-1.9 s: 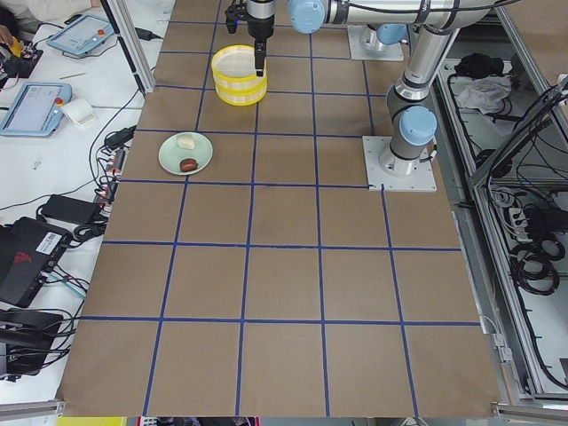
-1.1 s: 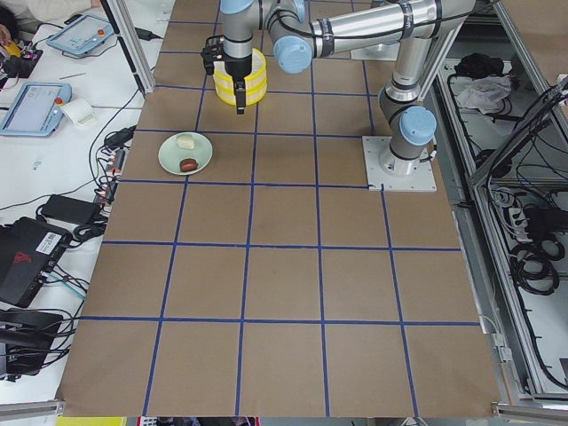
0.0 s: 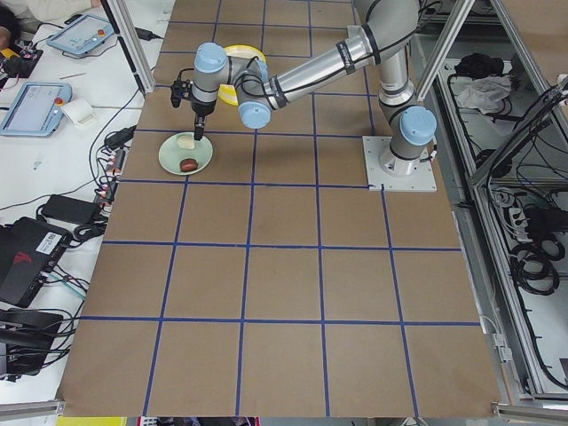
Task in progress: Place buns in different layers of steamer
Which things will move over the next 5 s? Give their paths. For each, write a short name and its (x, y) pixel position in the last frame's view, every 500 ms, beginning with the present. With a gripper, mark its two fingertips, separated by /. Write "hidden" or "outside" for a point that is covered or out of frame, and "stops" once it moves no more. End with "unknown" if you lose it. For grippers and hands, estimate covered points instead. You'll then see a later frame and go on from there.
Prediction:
white bun: (186, 142) (186, 142) (186, 142) (186, 142) (186, 143) (187, 143) (194, 136) (200, 129) (205, 121) (207, 115) (209, 115)
robot's left gripper: (194, 140)/(198, 120) (186, 146)/(193, 127) (181, 147)/(191, 129) (183, 150)/(194, 133) (184, 151)/(195, 135) (187, 149)/(193, 140) (188, 141)/(190, 139) (201, 131)/(202, 129) (207, 126)/(208, 124) (211, 116)/(211, 115) (212, 117)/(212, 116)
robot's right gripper: outside outside outside outside outside outside outside (249, 4)/outside (240, 30)/(244, 20) (237, 50)/(242, 40) (239, 57)/(244, 46)

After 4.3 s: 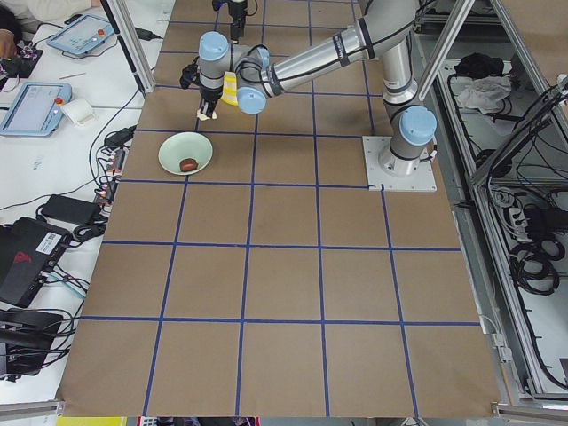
white bun: (207, 114) (208, 115) (209, 111) (209, 104) (209, 98) (211, 81) (217, 69) (224, 71) (227, 77) (228, 80) (229, 83)
yellow steamer layer: (239, 67) (239, 67) (239, 60) (240, 49) (241, 39) (242, 20) (244, 8) (246, 9) (245, 11) (242, 14) (239, 17)
robot's left gripper: (209, 117)/(210, 116) (212, 117)/(212, 115) (212, 117)/(212, 115) (211, 114)/(211, 113) (212, 104)/(213, 102) (215, 83)/(215, 81) (219, 70)/(220, 68) (226, 74)/(227, 72) (228, 81)/(232, 71) (233, 76)/(239, 59) (231, 83)/(235, 66)
robot's right gripper: (236, 45)/(241, 35) (239, 56)/(244, 45) (240, 57)/(244, 49) (242, 52)/(242, 51) (243, 35)/(243, 34) (245, 5)/(246, 4) outside outside outside outside (244, 6)/(245, 5)

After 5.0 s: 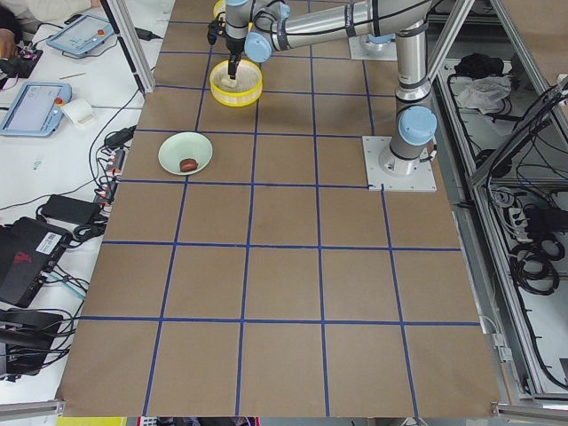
brown bun: (188, 164) (188, 164) (188, 164) (188, 164) (188, 164) (188, 164) (188, 164) (188, 164) (187, 163) (184, 144) (186, 112)
yellow steamer layer: (239, 16) (236, 32) (233, 48) (230, 64) (231, 66) (233, 67) stops
robot's left gripper: (232, 81)/(236, 64) (221, 113)/(222, 96) (206, 143)/(205, 126) (198, 163)/(196, 146) (195, 164)/(193, 147) (195, 165)/(193, 152) (194, 167)/(192, 154) (192, 168)/(190, 155) (193, 169)/(191, 158) (188, 159)/(187, 155) (189, 118)/(188, 115)
robot's right gripper: (245, 5)/(245, 4) (240, 25)/(240, 25) (241, 46)/(242, 45) (242, 52)/(243, 51) (247, 56)/(248, 55) (246, 55)/(247, 54) (247, 56)/(248, 55) (246, 57)/(249, 55) (242, 55)/(250, 46) (246, 23)/(253, 13) outside

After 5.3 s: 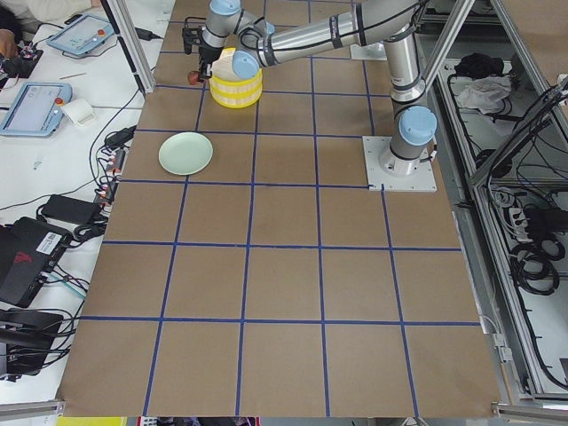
brown bun: (195, 77) (208, 74) (221, 71) (232, 68) stops
robot's left gripper: (198, 85)/(198, 82) (220, 63)/(220, 60) (233, 68)/(233, 65) (235, 75)/(235, 61) (238, 72)/(237, 54) (230, 85)/(227, 67) (240, 93)/(237, 75) (252, 93)/(247, 76) (262, 86)/(259, 69) (265, 86)/(262, 69) (267, 87)/(264, 70)

